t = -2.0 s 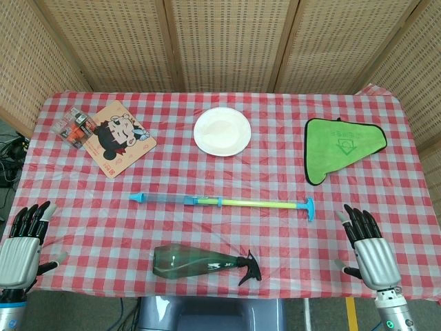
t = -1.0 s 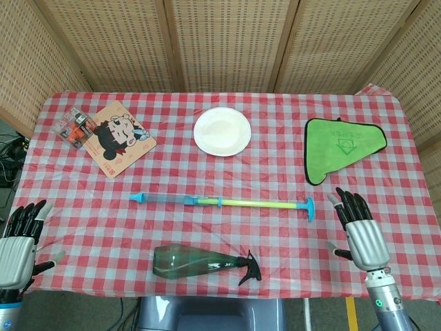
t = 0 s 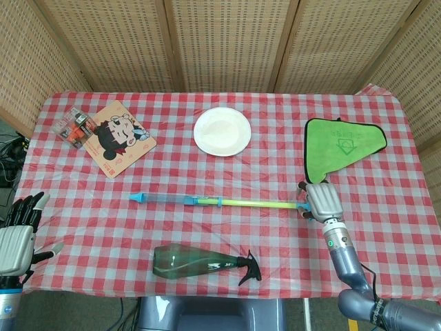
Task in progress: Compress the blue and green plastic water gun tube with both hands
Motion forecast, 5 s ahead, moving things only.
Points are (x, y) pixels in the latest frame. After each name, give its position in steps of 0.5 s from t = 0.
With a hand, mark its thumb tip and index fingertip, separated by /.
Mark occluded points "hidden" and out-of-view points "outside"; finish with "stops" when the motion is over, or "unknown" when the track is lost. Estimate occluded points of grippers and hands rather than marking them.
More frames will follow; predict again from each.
blue and green water gun tube: (222, 203) (222, 203) (222, 203) (222, 203) (223, 203) (216, 201) (204, 181) (202, 172) (203, 169) (204, 170) (204, 173)
left robot hand: (61, 245)/(48, 195) (63, 243)/(50, 194) (63, 242)/(51, 193) (63, 242)/(51, 193) (63, 241)/(52, 192) (65, 239)/(52, 189) (72, 221)/(63, 168) (84, 190)/(81, 141) (95, 175)/(96, 138) (100, 173)/(104, 147) (101, 177)/(105, 153)
right robot hand: (299, 210)/(299, 191) (298, 210)/(297, 194) (297, 212)/(296, 197) (298, 213)/(296, 200) (298, 214)/(297, 202) (294, 210)/(294, 197) (288, 194)/(287, 181) (288, 186)/(287, 173) (289, 183)/(288, 170) stops

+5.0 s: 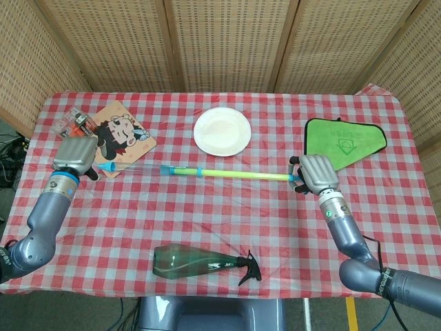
blue and green water gun tube: (204, 173) (205, 172) (204, 171) (202, 172) (201, 172) (204, 174) (206, 177) (207, 179) (208, 180) (209, 180) (210, 184)
left robot hand: (101, 177)/(105, 153) (102, 176)/(107, 153) (105, 175)/(110, 155) (108, 176)/(112, 157) (110, 176)/(114, 158) (118, 176)/(121, 160) (130, 179)/(133, 163) (138, 180)/(142, 164) (144, 181)/(149, 165) (148, 181)/(152, 166) (150, 185)/(155, 168)
right robot hand: (291, 184)/(290, 171) (291, 183)/(290, 171) (291, 183)/(290, 171) (290, 184)/(289, 171) (288, 184)/(287, 171) (284, 186)/(283, 173) (278, 188)/(276, 176) (270, 190)/(268, 178) (265, 191)/(263, 179) (263, 192)/(261, 180) (266, 196)/(263, 183)

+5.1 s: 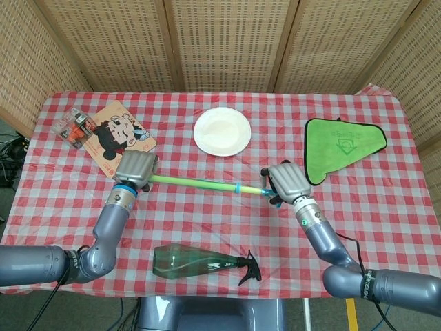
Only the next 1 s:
blue and green water gun tube: (211, 185) (209, 226) (209, 226)
left robot hand: (150, 185)/(155, 169) (148, 195)/(158, 146) (140, 192)/(148, 140)
right robot hand: (267, 197)/(263, 183) (280, 212)/(264, 165) (289, 210)/(277, 163)

